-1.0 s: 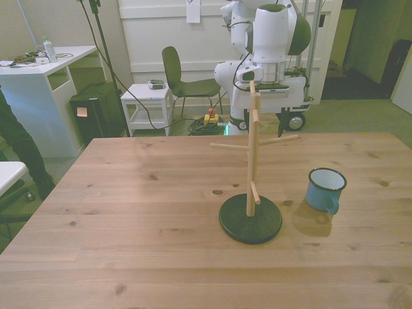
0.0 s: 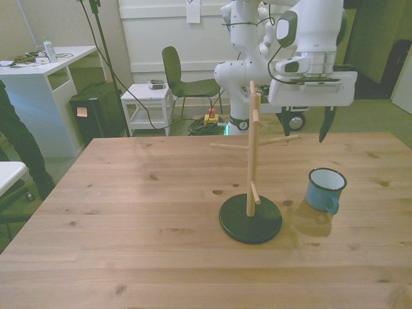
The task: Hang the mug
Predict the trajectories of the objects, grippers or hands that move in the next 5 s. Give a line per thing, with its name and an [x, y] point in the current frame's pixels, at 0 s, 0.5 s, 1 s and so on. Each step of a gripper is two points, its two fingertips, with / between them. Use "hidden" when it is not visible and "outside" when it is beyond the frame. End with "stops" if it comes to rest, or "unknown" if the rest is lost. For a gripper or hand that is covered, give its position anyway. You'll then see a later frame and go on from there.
blue enamel mug: [326, 190] [326, 190] [326, 190] [326, 190] [326, 190] [326, 190] [324, 189] [316, 184] [297, 161] [295, 137] [295, 122]
gripper: [288, 142]/[319, 142] [313, 157]/[346, 158] [325, 174]/[358, 175] [334, 185]/[366, 186] [332, 189]/[364, 191] [331, 191]/[357, 193] [332, 190]/[341, 191] [331, 187]/[331, 187] [309, 158]/[309, 158] [309, 138]/[309, 138] [309, 121]/[309, 121]

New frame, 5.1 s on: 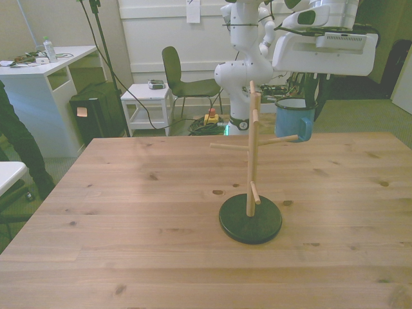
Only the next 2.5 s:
blue enamel mug: [295, 119] [299, 122] [287, 124] [278, 130] [277, 146] [277, 160]
gripper: [310, 121]/[310, 121] [314, 123]/[314, 123] [308, 127]/[308, 127] [287, 129]/[287, 129] [286, 126]/[288, 126] [298, 129]/[317, 130]

